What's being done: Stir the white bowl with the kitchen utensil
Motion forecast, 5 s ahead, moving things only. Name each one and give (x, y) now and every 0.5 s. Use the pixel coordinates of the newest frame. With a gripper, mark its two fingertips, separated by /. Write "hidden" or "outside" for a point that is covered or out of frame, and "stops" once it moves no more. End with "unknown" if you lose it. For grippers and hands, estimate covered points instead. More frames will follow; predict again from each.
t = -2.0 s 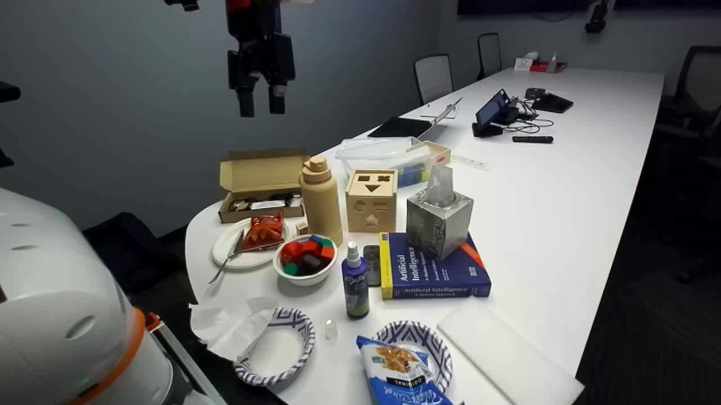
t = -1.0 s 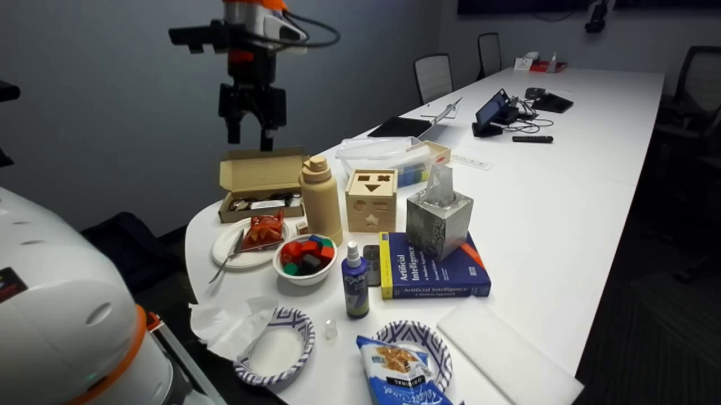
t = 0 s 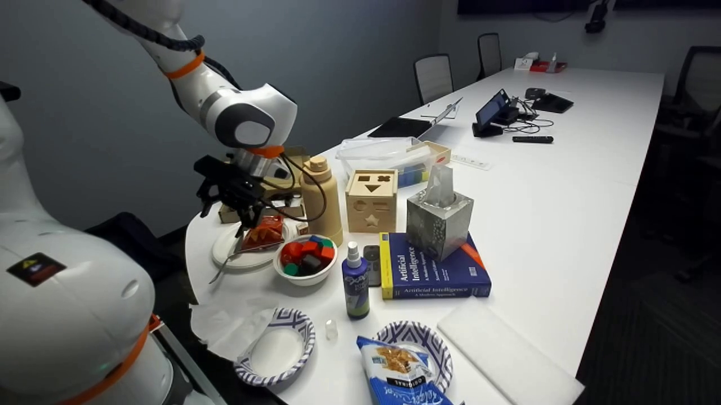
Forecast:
metal fork: (229, 254) (229, 254) (229, 254) (229, 254) (229, 254) (229, 254) hidden hidden hidden (220, 252) (219, 237)
gripper: (237, 236)/(205, 218) (227, 254)/(196, 233) (221, 266)/(191, 246) (227, 277)/(199, 257) (224, 284)/(196, 262) (221, 283)/(192, 262) (217, 288)/(187, 266) (208, 285)/(192, 274) (202, 280)/(201, 280) (201, 280)/(200, 279) (195, 266)/(194, 265)

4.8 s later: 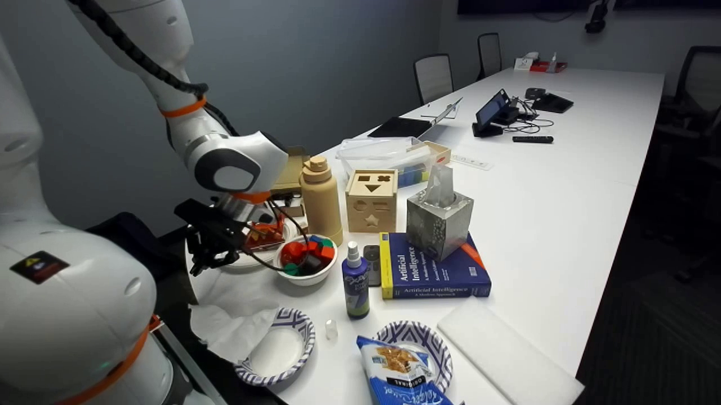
metal fork: (217, 247) (222, 221) (244, 224) (256, 226) (268, 228) (279, 231) (272, 234) (268, 238) (276, 245) (281, 242) (287, 237)
gripper: (196, 275)/(194, 274) (198, 237)/(196, 236) (216, 228)/(215, 227) (225, 237)/(225, 237) (231, 239)/(230, 239) (249, 230)/(249, 230) (245, 224)/(245, 224) (232, 231)/(231, 231) (244, 240)/(244, 240) (249, 240)/(248, 240) (259, 234)/(258, 234)

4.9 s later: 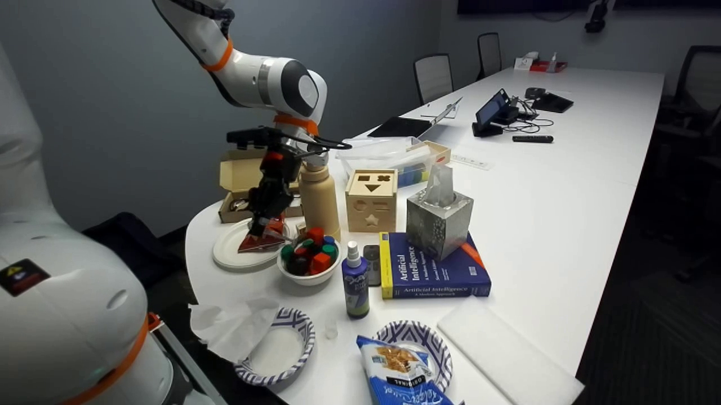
metal fork: (286, 239) (292, 226) (284, 236) (286, 241) (289, 241) (288, 243) (287, 247) (285, 250) (284, 254) (287, 252) (289, 243)
white bowl: (309, 261) (313, 262) (313, 262) (314, 262) (314, 262) (313, 264) (310, 267) (309, 271) (312, 276) (311, 273) (312, 270)

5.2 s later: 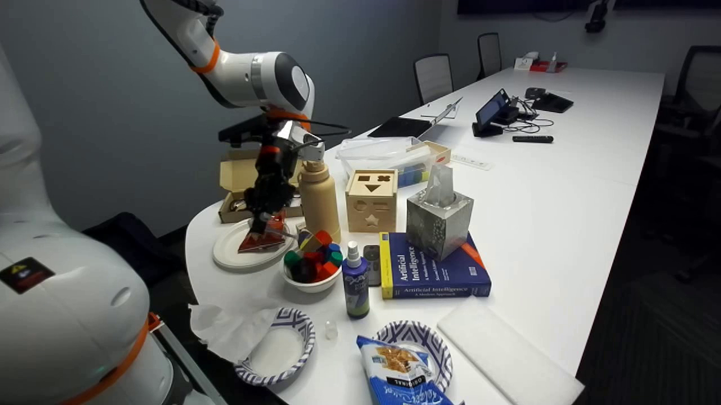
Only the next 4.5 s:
metal fork: (290, 236) (253, 215) (245, 222) (239, 231) (234, 239) (235, 241) (235, 244) (235, 246) stops
gripper: (260, 234)/(259, 234) (224, 212)/(222, 212) (203, 240)/(202, 239) (212, 253)/(211, 252) (210, 256)/(209, 255) (205, 258)/(204, 257) (214, 259)/(213, 258) (225, 258)/(218, 254) (246, 261)/(222, 248) (255, 258)/(225, 242)

